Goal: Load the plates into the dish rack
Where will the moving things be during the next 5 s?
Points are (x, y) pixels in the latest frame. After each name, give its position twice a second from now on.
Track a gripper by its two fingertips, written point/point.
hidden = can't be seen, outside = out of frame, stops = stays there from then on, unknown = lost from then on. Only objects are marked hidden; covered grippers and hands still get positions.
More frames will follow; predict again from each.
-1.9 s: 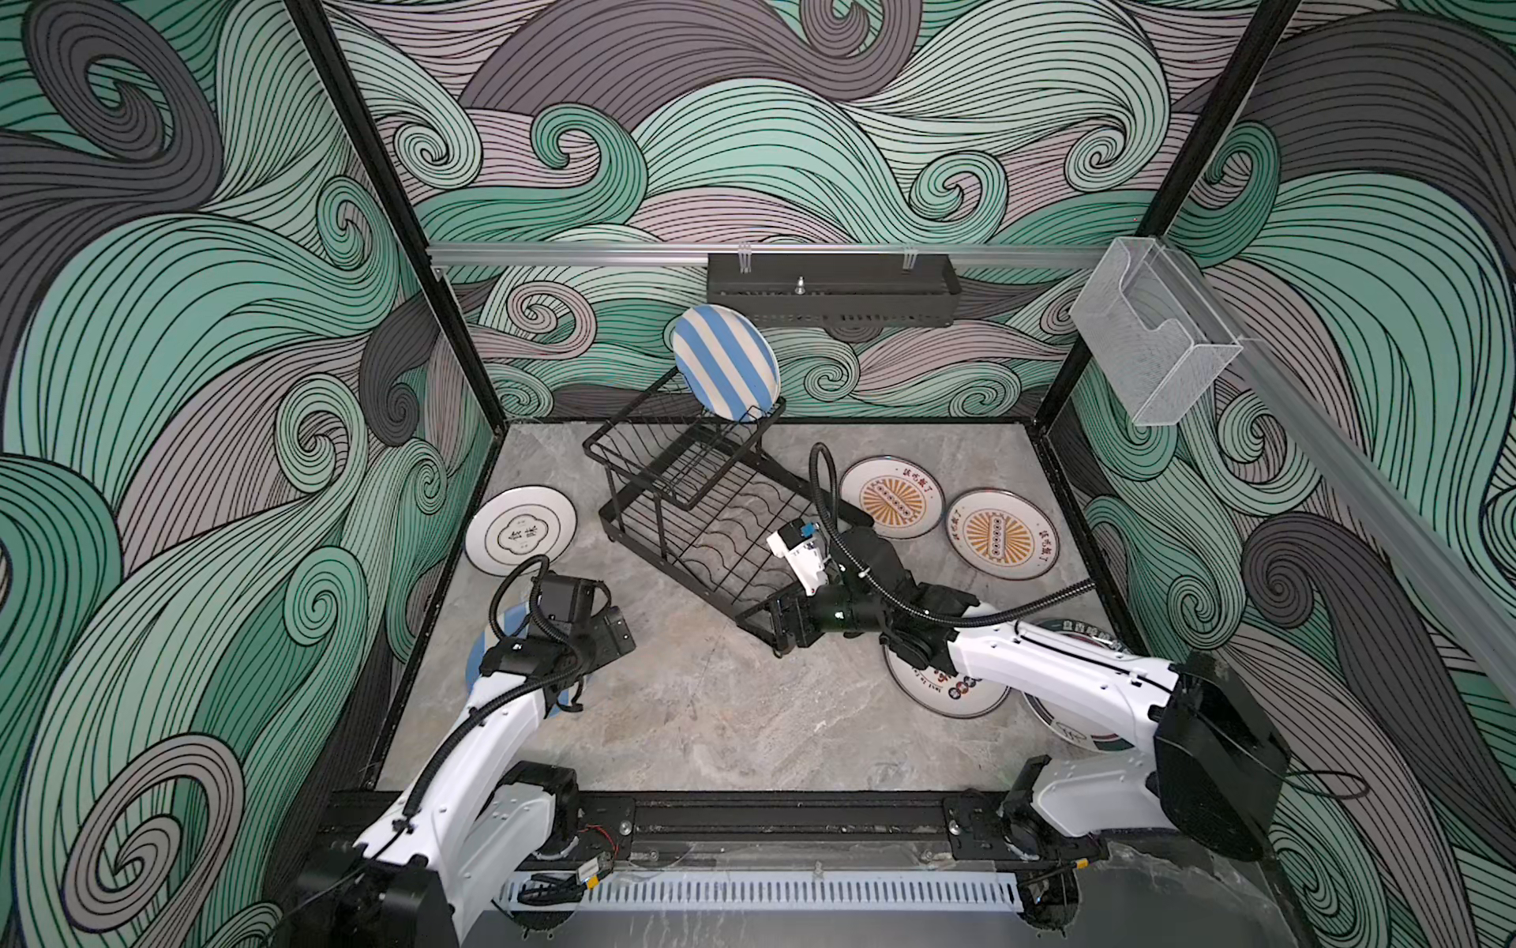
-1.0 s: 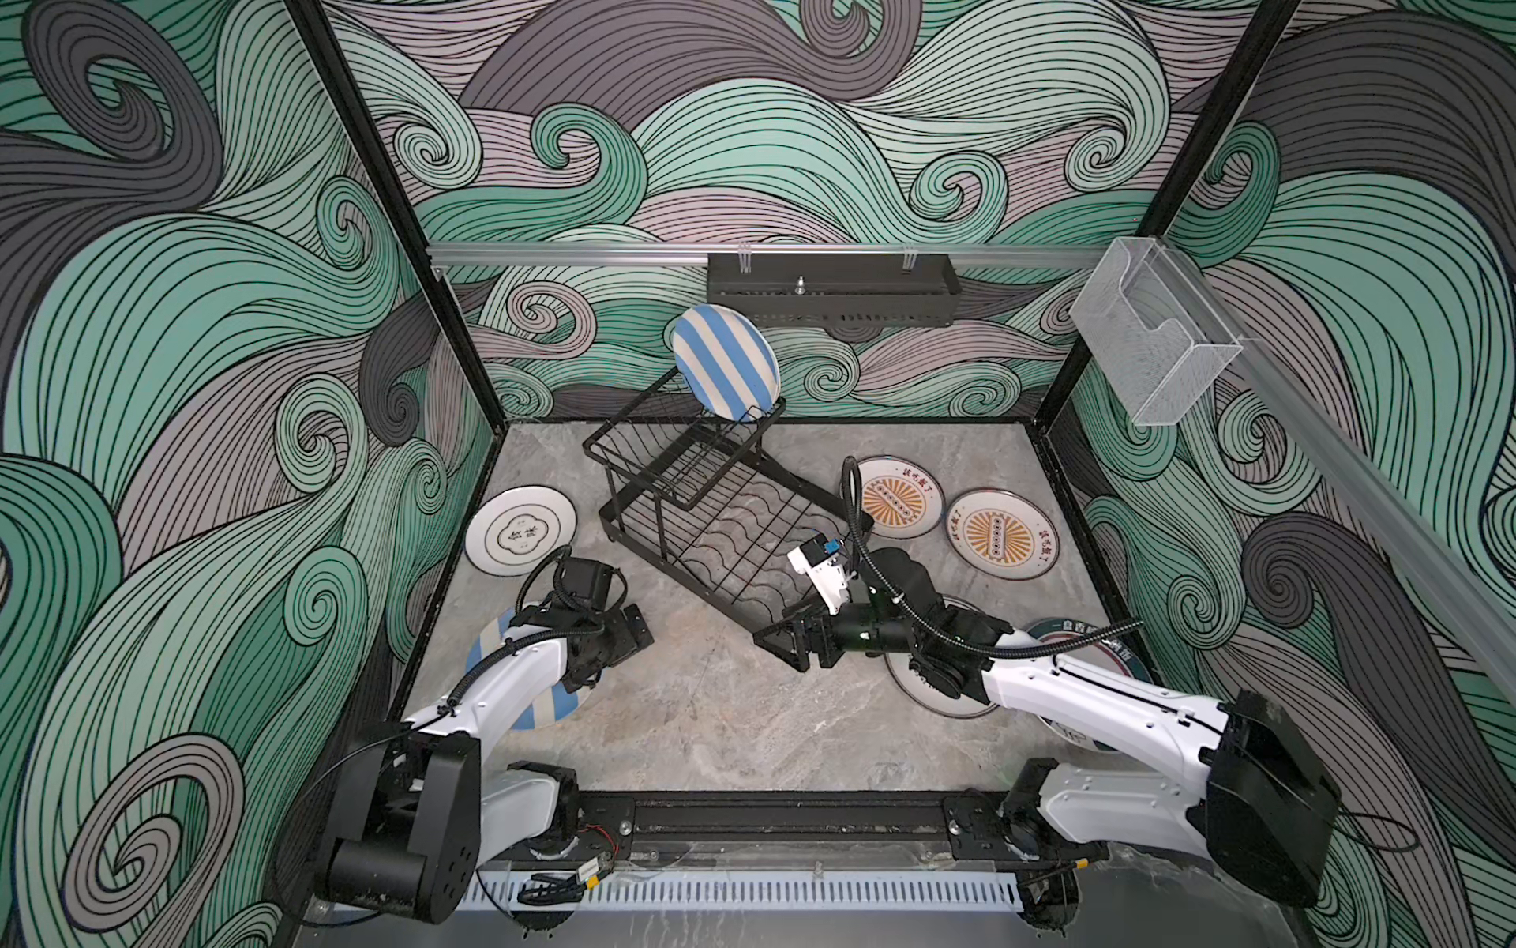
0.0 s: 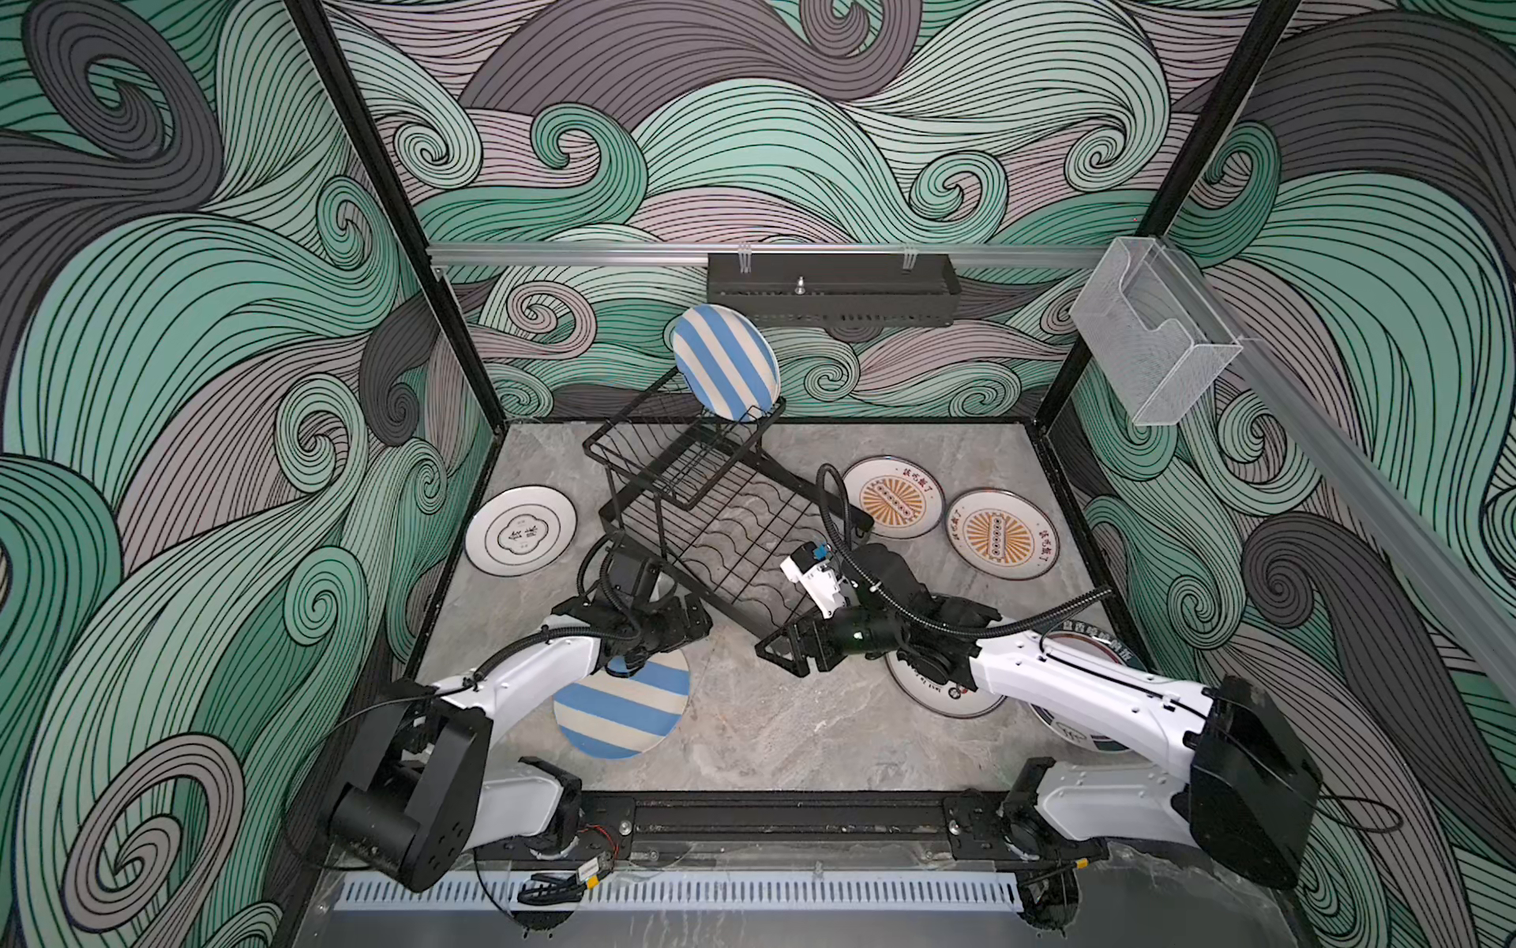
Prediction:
blue and white striped plate: (621, 699) (624, 695) (626, 691) (630, 690) (636, 680) (636, 673) (641, 671) (665, 667) (728, 635) (816, 519) (812, 408)
left gripper: (696, 597)/(708, 633) (656, 612)/(671, 644) (616, 626)/(633, 656) (599, 635)/(618, 666) (603, 628)/(624, 658) (608, 624)/(629, 655) (611, 623)/(633, 653) (611, 613)/(635, 642) (612, 568)/(635, 597) (621, 549)/(639, 585) (624, 545)/(641, 583)
right gripper: (756, 647)/(803, 675) (724, 648)/(747, 677) (692, 649)/(692, 679) (670, 642)/(661, 671) (676, 639)/(666, 665) (674, 638)/(666, 658) (681, 638)/(676, 656) (705, 638)/(701, 655) (768, 612)/(764, 628) (854, 511)/(856, 525) (850, 410)/(853, 425)

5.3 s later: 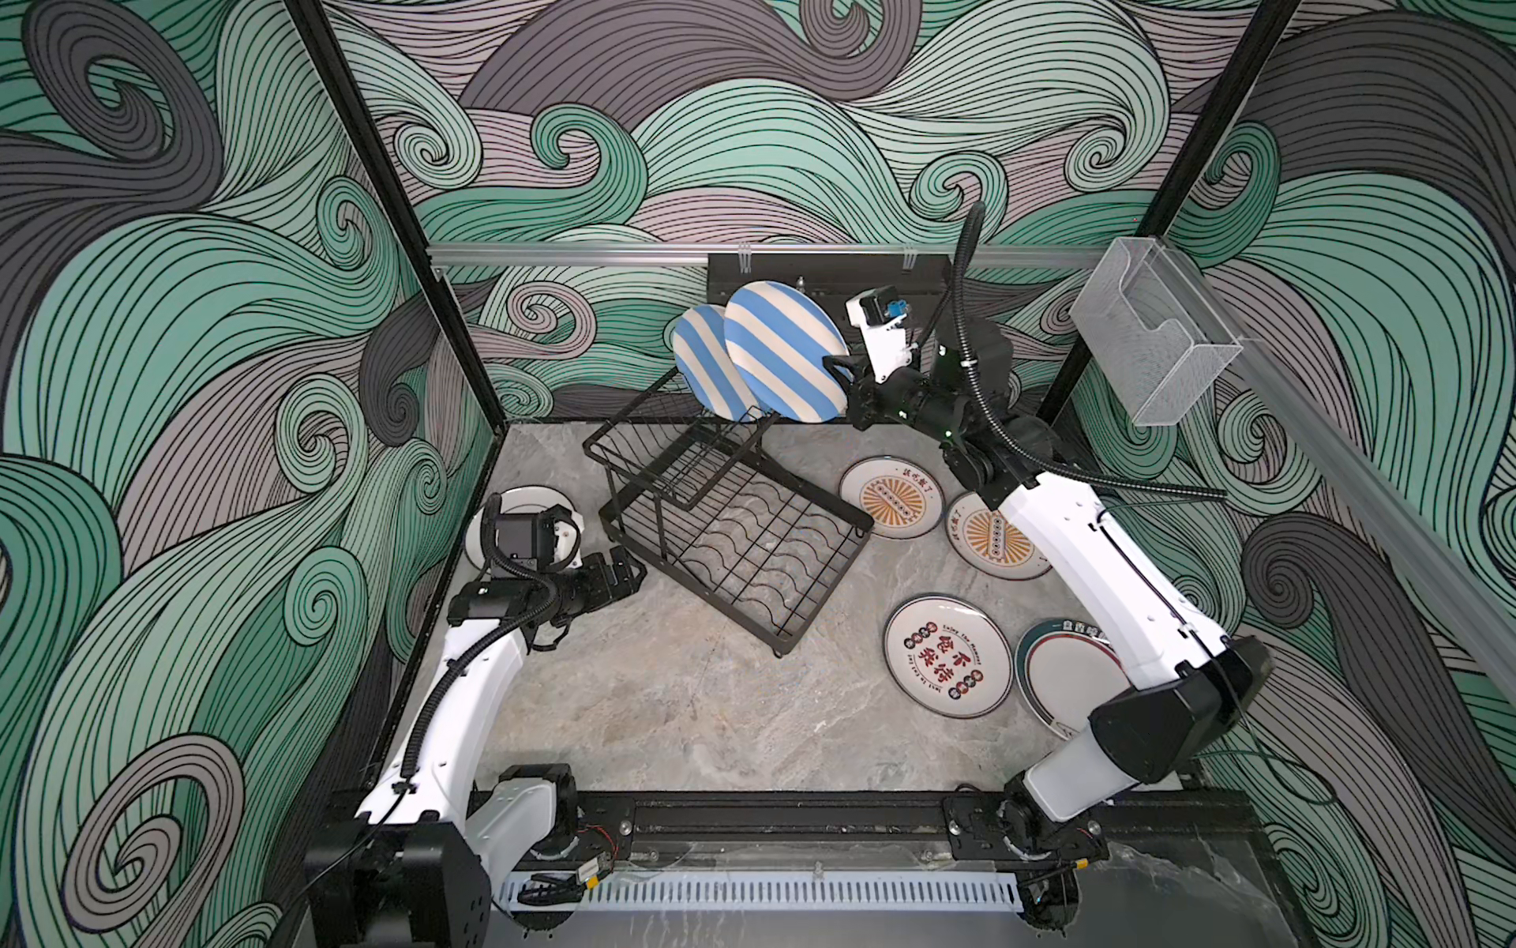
blue and white striped plate: (787, 351) (760, 332) (742, 340) (726, 347) (722, 354) (718, 365) stops
left gripper: (625, 545)/(642, 583) (623, 545)/(640, 583) (620, 548)/(637, 586) (618, 550)/(635, 588) (618, 550)/(635, 588) (618, 550)/(635, 588) (616, 550)/(632, 588) (606, 540)/(623, 581) (587, 523)/(605, 559) (568, 506)/(587, 538) (550, 488)/(568, 517)
right gripper: (824, 358)/(829, 372) (796, 337)/(801, 351) (776, 340)/(781, 355) (760, 345)/(764, 359) (756, 353)/(760, 367) (746, 367)/(753, 382) (734, 370)/(758, 408) (739, 374)/(765, 412) (772, 464)/(805, 504) (805, 553)/(846, 596) (838, 642)/(886, 687)

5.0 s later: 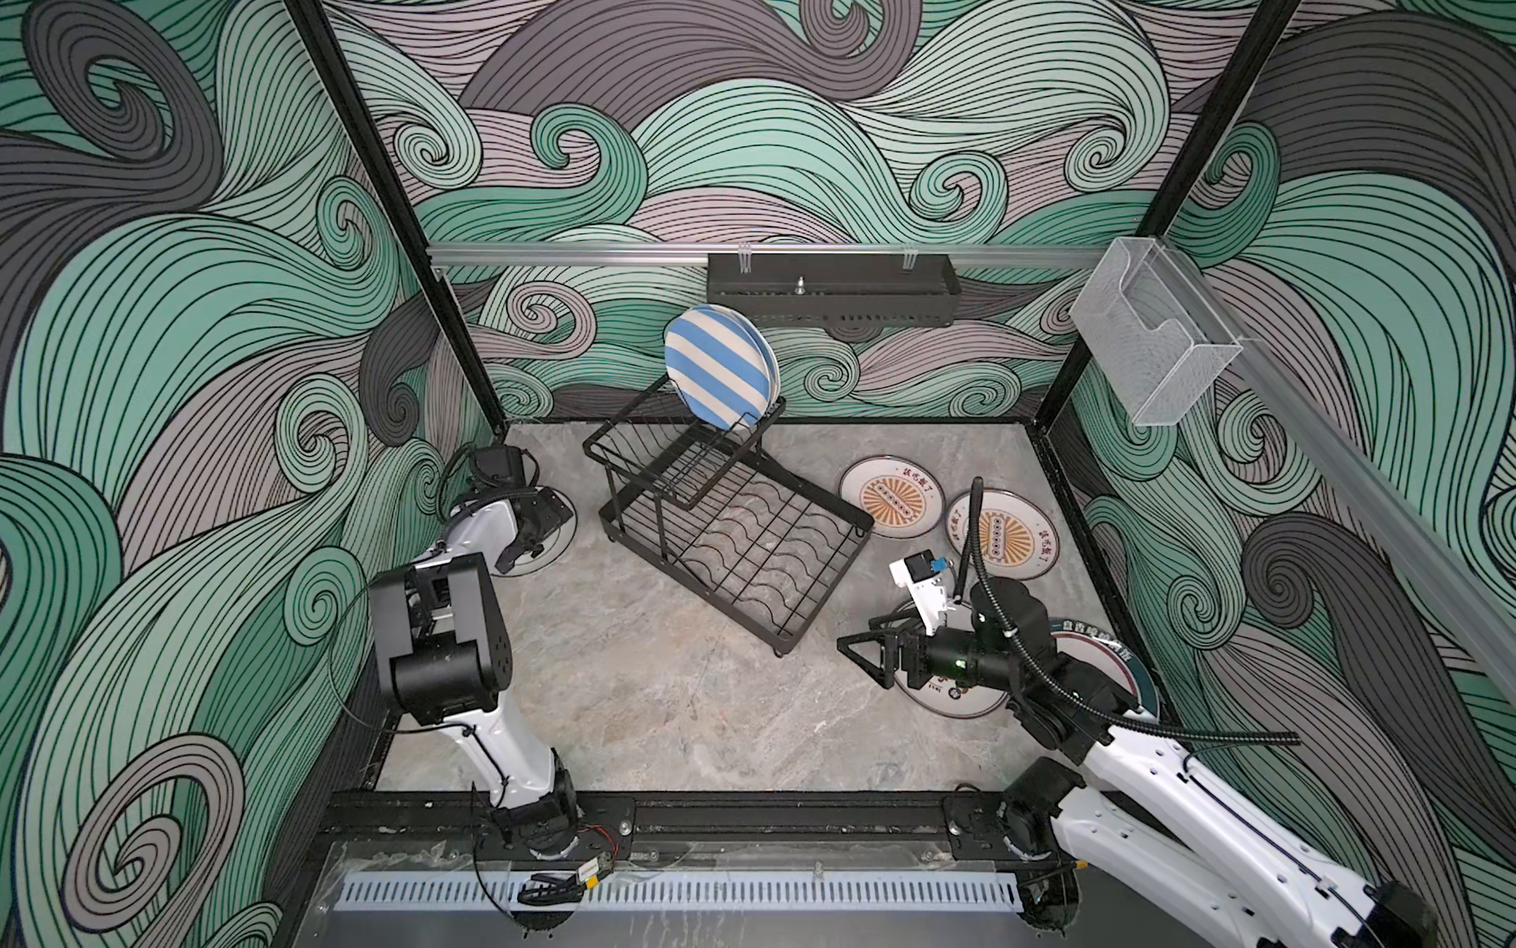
white plate with black emblem: (521, 529) (521, 531) (521, 534) (527, 556) (536, 590) (558, 622) (573, 626) (579, 623) (580, 621) (582, 624) (590, 633)
left gripper: (550, 488)/(568, 517) (549, 493)/(568, 518) (551, 496)/(572, 520) (560, 514)/(581, 538) (573, 542)/(594, 566) (619, 566)/(640, 592) (628, 583)/(648, 614) (623, 582)/(640, 615) (621, 582)/(637, 617) (631, 592)/(649, 624) (649, 616)/(668, 647)
right gripper: (838, 642)/(886, 687) (836, 651)/(886, 695) (836, 656)/(886, 700) (832, 657)/(881, 699) (826, 655)/(873, 695) (809, 635)/(857, 672) (798, 625)/(847, 656) (791, 623)/(841, 656) (786, 625)/(834, 658) (774, 630)/(817, 659) (734, 638)/(779, 661)

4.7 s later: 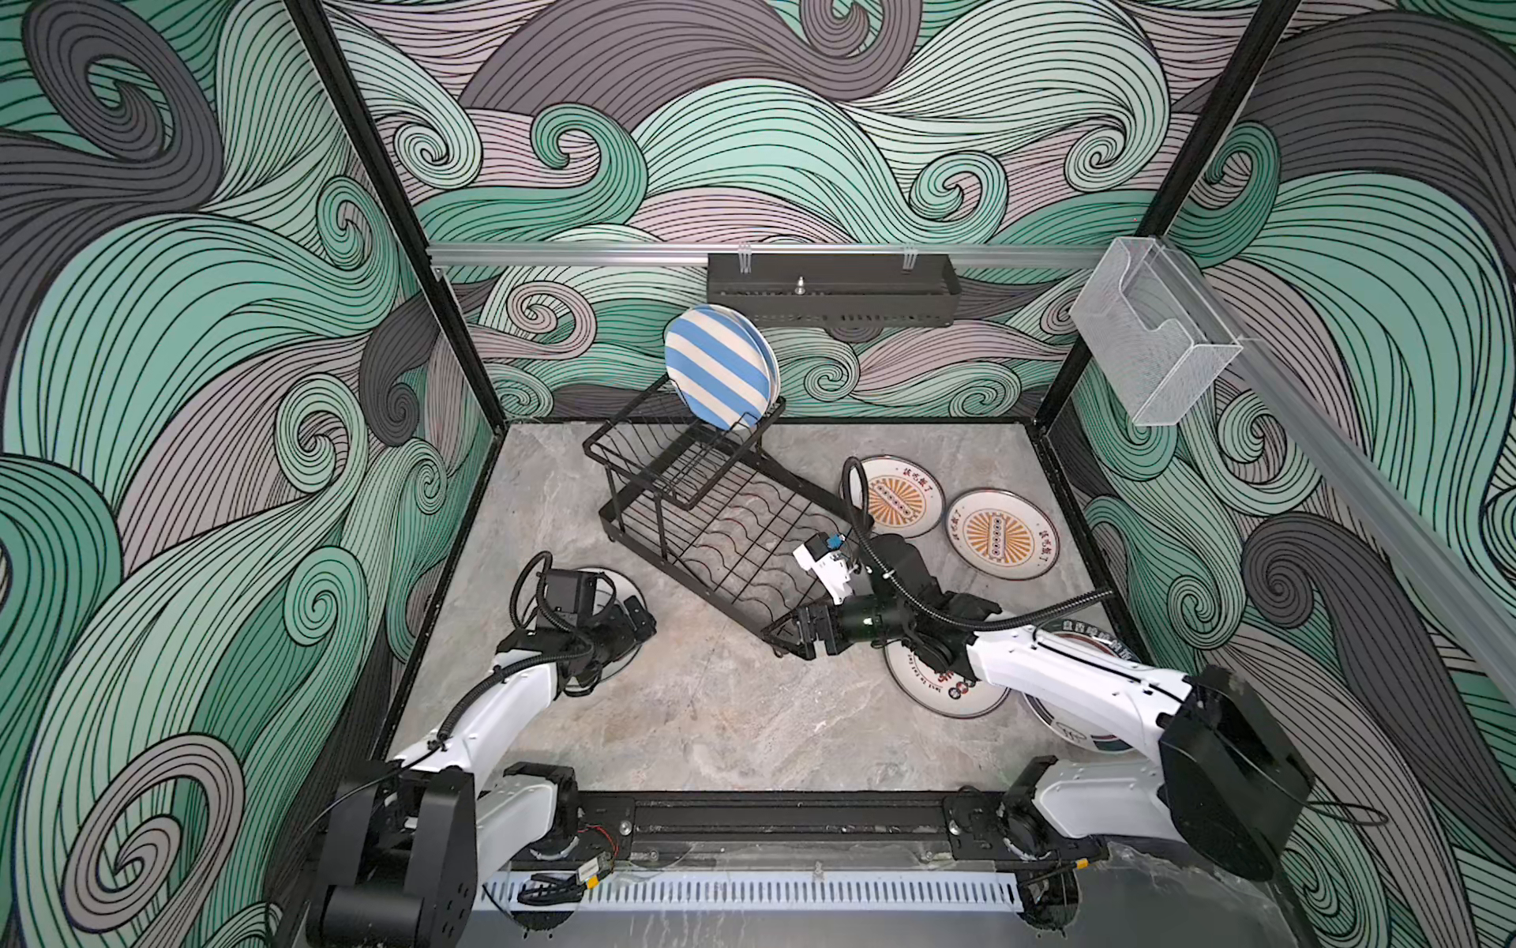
white plate with black emblem: (583, 626) (596, 640) (610, 658) (614, 661) (614, 661) (612, 662) (609, 663) (607, 665) (635, 652) (714, 632) (777, 533)
left gripper: (637, 597)/(656, 628) (647, 623)/(667, 653) (642, 641)/(666, 670) (631, 607)/(655, 634) (604, 553)/(625, 590) (579, 540)/(600, 578) (580, 540)/(602, 578) (579, 540)/(600, 578) (571, 539)/(592, 573) (570, 534)/(592, 567) (584, 531)/(605, 565)
right gripper: (767, 633)/(808, 659) (721, 641)/(764, 664) (689, 649)/(725, 673) (668, 649)/(698, 675) (666, 646)/(682, 671) (658, 645)/(666, 667) (656, 647)/(661, 664) (663, 649)/(664, 664) (694, 633)/(696, 648) (775, 617)/(780, 631) (841, 527)/(846, 541)

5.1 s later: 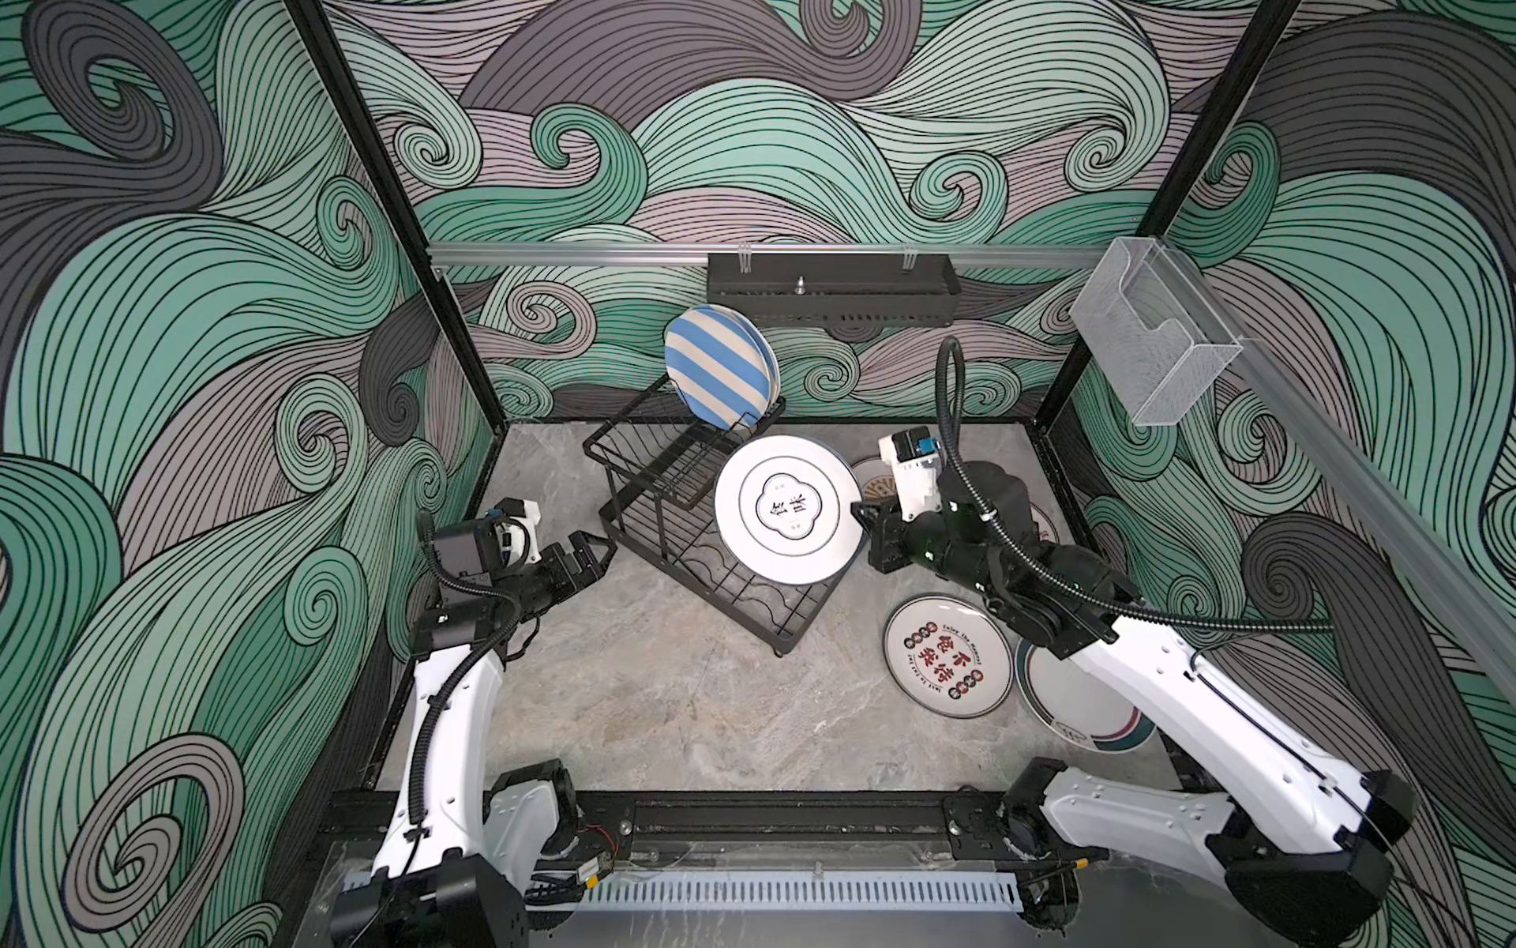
white plate with black emblem: (789, 510) (747, 414) (716, 355) (714, 355) (714, 352) (711, 355) (708, 360) (703, 365) (697, 369) stops
right gripper: (853, 505)/(857, 519) (798, 431)/(804, 446) (756, 385)/(763, 399) (748, 385)/(756, 399) (748, 383)/(756, 397) (741, 386)/(750, 400) (737, 388)/(746, 403) (730, 392)/(740, 406) (723, 396)/(732, 410) (726, 400)/(736, 414) (725, 395)/(742, 426)

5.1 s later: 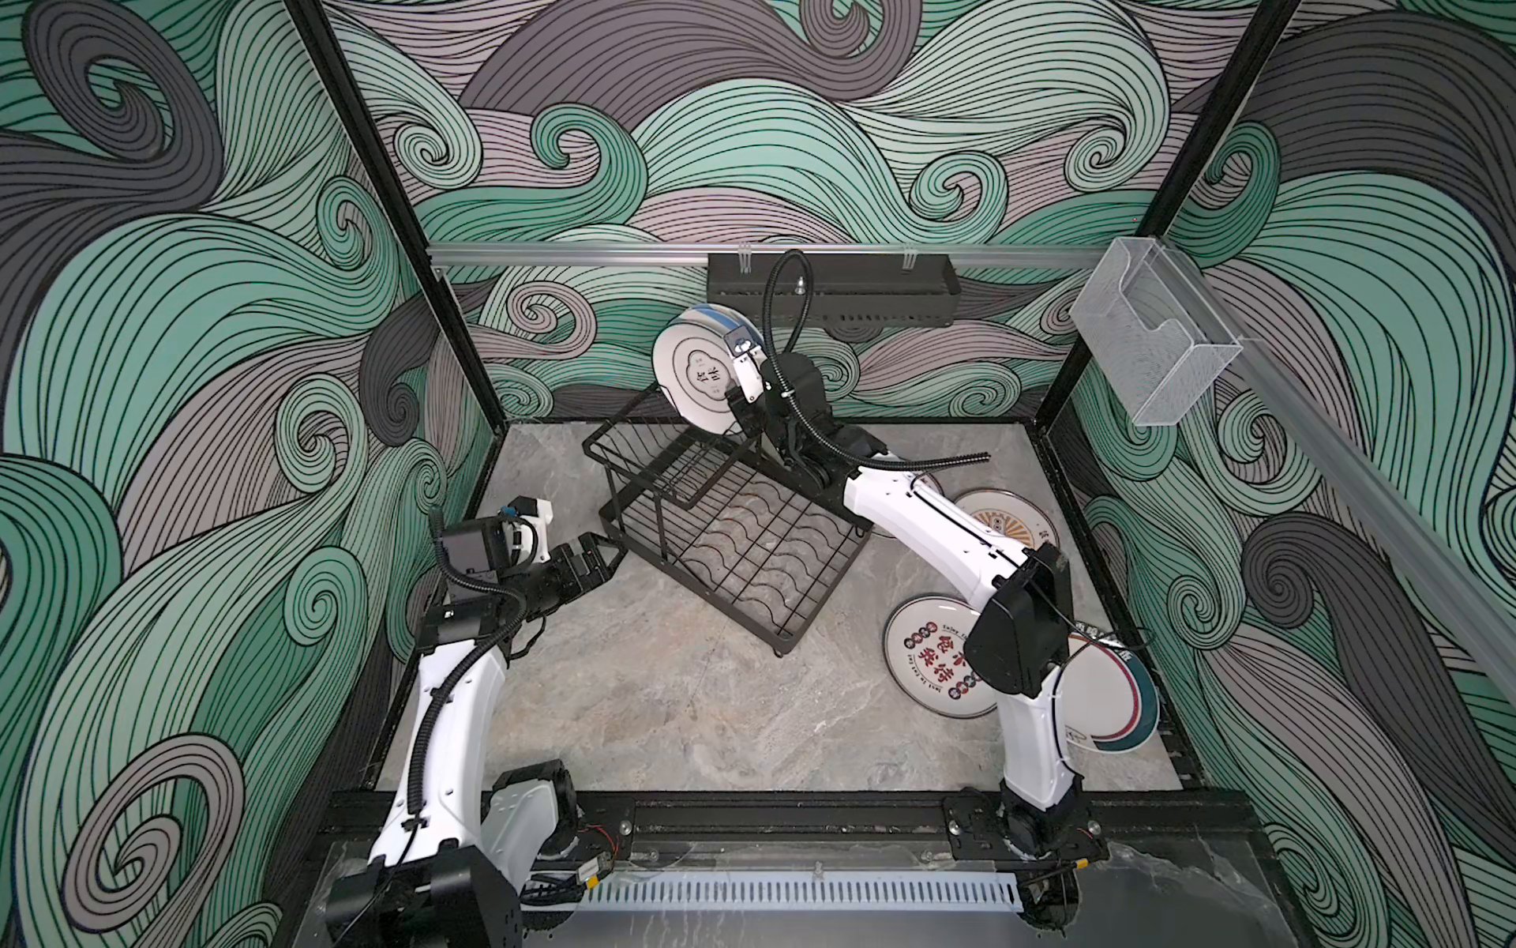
blue and white striped plate: (715, 367) (715, 367) (715, 367) (715, 367) (715, 367) (714, 368) (698, 371) (668, 373) (644, 374) stops
blue and white striped plate: (725, 363) (725, 363) (725, 363) (725, 363) (725, 363) (722, 363) (707, 366) (678, 369) (654, 370) stops
white plate with black emblem: (706, 377) (706, 377) (706, 377) (706, 377) (706, 377) (702, 377) (686, 380) (656, 384) (632, 386) stops
black wire dish rack: (725, 507) (725, 507) (725, 507) (725, 507) (725, 507) (724, 507) (713, 509) (687, 511) (666, 512) stops
left gripper: (599, 533)/(621, 564) (597, 533)/(618, 564) (586, 524)/(607, 558) (578, 522)/(600, 558) (575, 524)/(596, 560) (573, 524)/(594, 562) (570, 525)/(591, 563) (565, 525)/(586, 564) (562, 524)/(585, 564) (607, 538)/(617, 577) (673, 559)/(661, 597)
right gripper: (725, 393)/(744, 429) (782, 443)/(808, 481) (753, 603)/(788, 638) (731, 620)/(768, 650) (721, 617)/(755, 644) (710, 619)/(743, 643) (699, 624)/(730, 647) (679, 627)/(711, 652) (678, 613)/(712, 643) (769, 600)/(795, 638) (872, 614)/(886, 656)

